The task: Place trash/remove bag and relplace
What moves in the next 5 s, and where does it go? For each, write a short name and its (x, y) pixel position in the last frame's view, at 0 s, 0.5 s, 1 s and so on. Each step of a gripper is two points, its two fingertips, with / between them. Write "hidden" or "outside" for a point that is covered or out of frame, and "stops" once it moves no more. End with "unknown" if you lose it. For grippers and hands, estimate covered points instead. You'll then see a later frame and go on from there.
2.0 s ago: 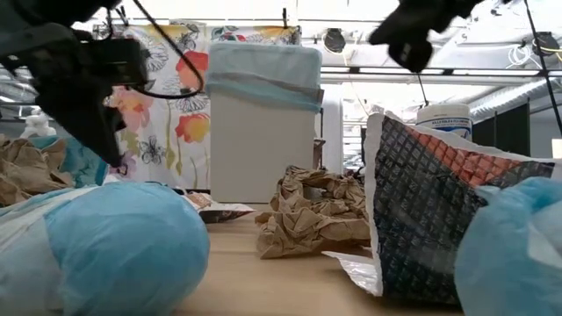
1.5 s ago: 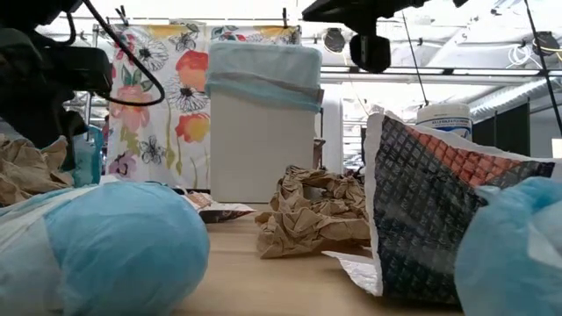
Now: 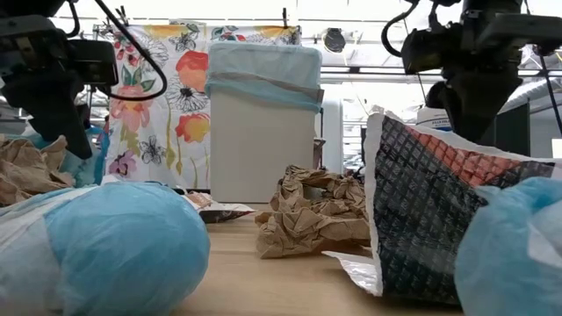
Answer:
white and black wrapper: hidden hidden hidden hidden hidden hidden hidden (472, 111) (406, 11) (305, 3) (282, 38)
robot's left gripper: (85, 156)/(81, 148) (98, 142)/(94, 131) (103, 136)/(99, 124) (104, 137)/(100, 125) (104, 136)/(100, 125) (108, 131)/(104, 119) (114, 116)/(109, 101) (139, 103)/(135, 88) (148, 107)/(146, 94) stops
robot's right gripper: (464, 148)/(464, 148) (481, 178)/(469, 178) (465, 201)/(463, 201) (437, 144)/(437, 144) (447, 145)/(445, 145) (447, 181)/(434, 176) (447, 202)/(446, 201) (463, 96)/(463, 96) outside outside (277, 23)/(279, 25)

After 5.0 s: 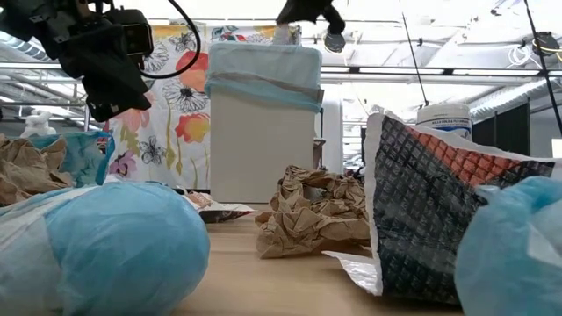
robot's left gripper: (146, 106)/(143, 92) (145, 107)/(142, 92) (145, 107)/(142, 92) (145, 107)/(142, 92) (141, 105)/(138, 90) (138, 108)/(135, 94) stops
robot's right gripper: (277, 23)/(279, 25) (281, 15)/(288, 24) (382, 14)/(388, 21) (391, 25)/(400, 32) (298, 43)/(311, 56) (243, 58)/(256, 74) (326, 110)/(338, 120) (415, 128)/(424, 134) (428, 169)/(434, 173) (404, 165)/(410, 168) (398, 219)/(404, 218)

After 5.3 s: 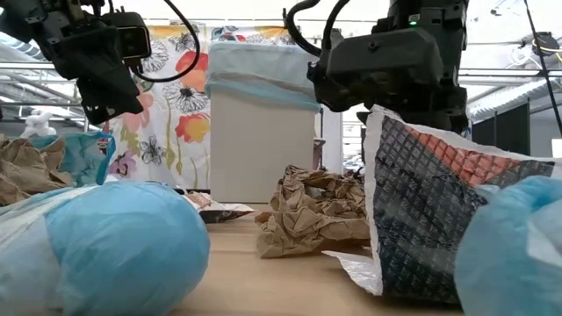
crumpled pink and blue wrapper: hidden hidden (355, 68) (381, 56) (406, 44) (437, 34) (419, 25) (320, 3) hidden hidden hidden
robot's right gripper: (394, 219)/(395, 219) (353, 80)/(353, 80) (352, 68)/(352, 68) (369, 39)/(369, 39) (394, 28)/(394, 28) (436, 31)/(436, 31) (416, 21)/(416, 21) outside (267, 27)/(267, 27) (263, 42)/(265, 43) (292, 31)/(299, 38)

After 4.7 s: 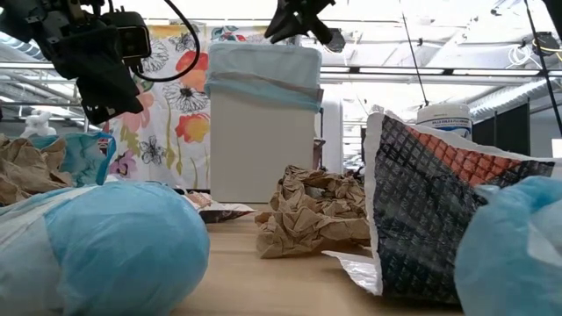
rolled pink wrapper: hidden hidden hidden hidden hidden hidden hidden (470, 91) (356, 43) (306, 39) hidden
robot's left gripper: (137, 110)/(134, 95) (146, 111)/(144, 98) (160, 98)/(156, 85) (159, 99)/(155, 86) (153, 99)/(148, 85) (150, 103)/(145, 90) (150, 102)/(145, 89) (159, 102)/(156, 90) (180, 104)/(181, 94) (190, 100)/(193, 91) (190, 100)/(193, 91)
robot's right gripper: (267, 38)/(272, 42) (323, 16)/(329, 23) (395, 8)/(404, 15) (421, 26)/(434, 43) (465, 107)/(479, 118) (534, 170)/(550, 172) (538, 251)/(543, 250) (472, 61)/(473, 61) (348, 34)/(348, 34) (300, 45)/(300, 45) (287, 36)/(292, 39)

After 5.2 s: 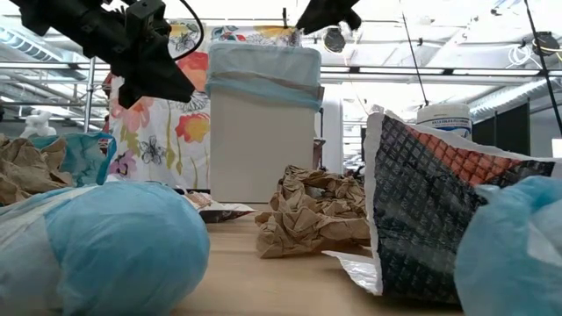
robot's left gripper: (190, 100)/(193, 91) (186, 86)/(187, 76) (171, 92)/(170, 82) (167, 88)/(164, 77) (171, 84)/(168, 72) stops
robot's right gripper: (298, 28)/(305, 33) (360, 12)/(367, 21) (385, 34)/(398, 42) (463, 32)/(486, 43) (521, 33)/(545, 42) (522, 42)/(541, 50) (486, 20)/(507, 33) (461, 86)/(472, 93) (445, 268)/(448, 267) (427, 97)/(427, 97) (375, 50)/(377, 51)

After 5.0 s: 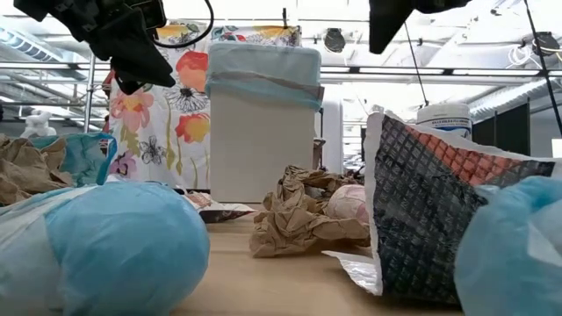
pale pink paper ball: (350, 205) (351, 205) (351, 204) (352, 204) (330, 142) (308, 80) (285, 18) hidden hidden hidden hidden
robot's left gripper: (172, 83)/(169, 72) (176, 87)/(175, 77) (175, 86)/(173, 77) (174, 85)/(172, 76) (176, 86)/(175, 77) (185, 91)/(187, 83) (186, 92)/(188, 85) (186, 92)/(188, 85) (186, 93)/(188, 85) (179, 86)/(179, 76) (165, 75)/(161, 63)
robot's right gripper: (375, 50)/(377, 51) (348, 118)/(372, 122) (336, 176)/(373, 181) (365, 228)/(376, 228) (367, 64)/(369, 65) outside (276, 26)/(279, 29) (275, 50)/(284, 59) (315, 19)/(325, 31) (331, 3)/(347, 18) outside/(423, 25)

